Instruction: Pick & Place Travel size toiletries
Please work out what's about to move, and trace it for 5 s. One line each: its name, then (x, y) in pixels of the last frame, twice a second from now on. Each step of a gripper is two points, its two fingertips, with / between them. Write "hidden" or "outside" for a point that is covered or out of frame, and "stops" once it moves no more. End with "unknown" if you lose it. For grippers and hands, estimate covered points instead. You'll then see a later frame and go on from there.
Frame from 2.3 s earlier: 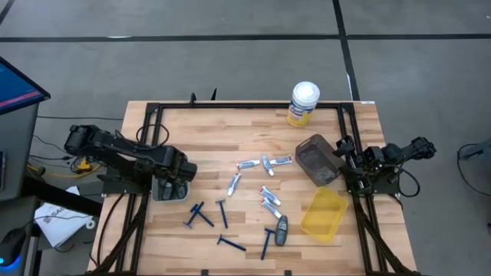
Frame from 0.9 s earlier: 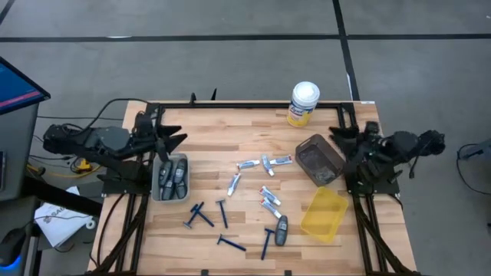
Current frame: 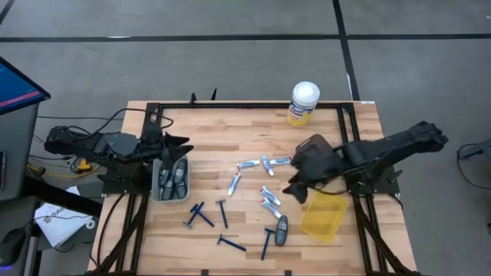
dark gray deodorant bottle: (282, 231) (282, 231) (282, 231) (282, 231) (281, 232) (281, 234) (278, 233) (271, 229) (245, 201) (212, 167) (199, 155)
robot's left gripper: (189, 139)/(192, 146) (190, 142)/(193, 149) (191, 143)/(193, 150) (192, 149)/(193, 157) (192, 149)/(193, 158) (192, 149)/(193, 157) (192, 149)/(193, 158) (192, 149)/(193, 158) (192, 150)/(192, 159) (191, 168)/(187, 179) (199, 162)/(195, 175)
robot's right gripper: (283, 193)/(288, 184) (274, 219)/(284, 213) (276, 222)/(287, 217) (271, 226)/(284, 224) (273, 231)/(286, 230) (274, 231)/(287, 230) (276, 231)/(285, 230) (271, 228)/(280, 227) (237, 194)/(246, 192) (206, 154)/(214, 150) (192, 150)/(198, 145)

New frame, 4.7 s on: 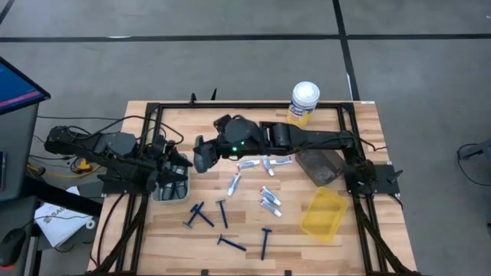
dark gray deodorant bottle: (200, 155) (198, 156) (196, 156) (196, 153) (191, 155) (180, 162) (177, 168) (180, 169) stops
robot's left gripper: (192, 165)/(188, 177) (203, 161)/(199, 174) (205, 152)/(203, 164) (208, 155)/(207, 163) (202, 152)/(202, 161) (174, 162)/(180, 167) (165, 167)/(174, 173) (163, 167)/(177, 176) (190, 163)/(196, 169) (182, 147)/(181, 153) (182, 146)/(181, 153)
robot's right gripper: (195, 148)/(202, 144) (191, 150)/(198, 145) (191, 152)/(198, 146) (192, 150)/(198, 144) (209, 140)/(216, 132) (246, 135)/(256, 126) (252, 144)/(262, 134) (258, 151)/(268, 141) (278, 197)/(288, 187) (280, 184)/(288, 174) (274, 167)/(274, 156)

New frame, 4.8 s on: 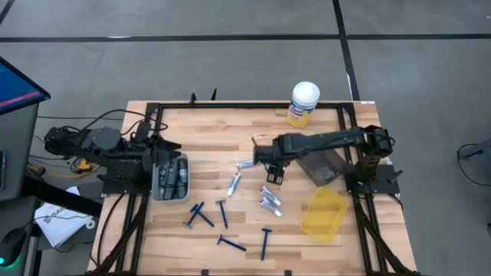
small toothpaste tube: hidden hidden hidden hidden hidden (315, 145) (325, 156) stops
robot's left gripper: (182, 146)/(181, 153) (182, 143)/(182, 151) (180, 136)/(182, 145) (177, 127)/(180, 134) (177, 125)/(179, 131) (176, 125)/(179, 131) (173, 120)/(177, 125) stops
robot's right gripper: (274, 168)/(277, 157) (278, 165)/(278, 155) (279, 163)/(279, 155) (273, 156)/(273, 153) (285, 134)/(285, 132) (314, 148)/(316, 146) (324, 157)/(326, 155) (316, 155)/(323, 148) (287, 164)/(294, 156) (268, 179)/(275, 170) (266, 175)/(273, 167)

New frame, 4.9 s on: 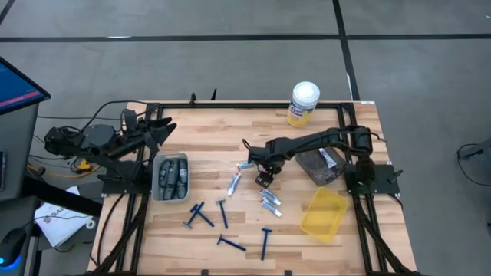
small toothpaste tube: hidden hidden hidden hidden (282, 146) hidden hidden (319, 174) stops
robot's right gripper: (267, 177)/(273, 168) (266, 171)/(273, 165) (269, 172)/(273, 169) (271, 170)/(272, 168) (291, 146)/(293, 145) (326, 143)/(329, 142) (328, 160)/(330, 159) (325, 166)/(330, 163) (311, 164)/(321, 158) (278, 156)/(287, 149) (256, 166)/(258, 154)

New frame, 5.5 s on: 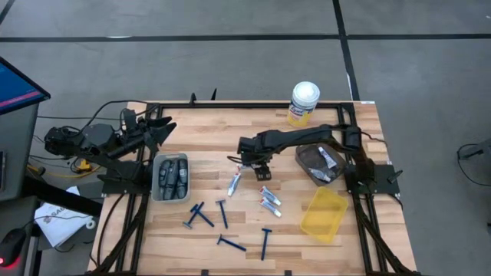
small toothpaste tube: (249, 164) (249, 164) (249, 163) (258, 160) (280, 151) (303, 142) hidden hidden hidden (319, 161) (319, 161)
robot's left gripper: (172, 118)/(177, 123) (172, 118)/(177, 123) (172, 118)/(177, 123) (172, 118)/(177, 123) (172, 118)/(177, 123) (174, 120)/(177, 126) (174, 120)/(177, 126) (168, 118)/(170, 125) (162, 120)/(163, 128) (197, 153)/(200, 158) (230, 181)/(237, 189)
robot's right gripper: (258, 169)/(257, 158) (257, 167)/(256, 156) (257, 165)/(257, 162) (258, 158)/(258, 156) (275, 131)/(276, 129) (313, 137)/(314, 135) (321, 158)/(323, 157) (320, 164)/(326, 160) (301, 161)/(312, 154) (278, 160)/(285, 154) (281, 156)/(288, 150)

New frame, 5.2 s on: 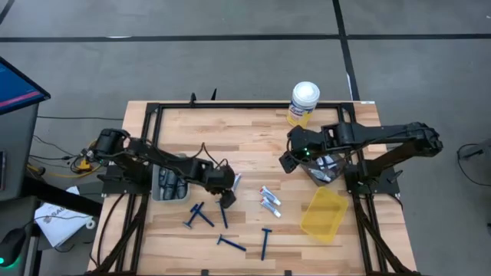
small toothpaste tube: (234, 184) (234, 184) (234, 183) (234, 179) (239, 168) (242, 167) (243, 177) (243, 177) (243, 176) (247, 165) hidden
robot's left gripper: (226, 188)/(233, 198) (224, 182)/(234, 189) (223, 188)/(233, 194) (226, 190)/(228, 191) (233, 176)/(235, 177) (234, 179)/(235, 180) (235, 185)/(235, 187) (235, 185)/(235, 186) (235, 185)/(235, 186) (238, 175)/(238, 179) (238, 168)/(239, 178)
robot's right gripper: (281, 159)/(288, 154) (284, 170)/(289, 163) (285, 175)/(289, 167) (284, 173)/(289, 166) (275, 171)/(279, 164) (258, 167)/(259, 156) (259, 173)/(258, 159) (253, 173)/(252, 161) (253, 168)/(253, 167) (256, 160)/(256, 160) (320, 149)/(320, 149)

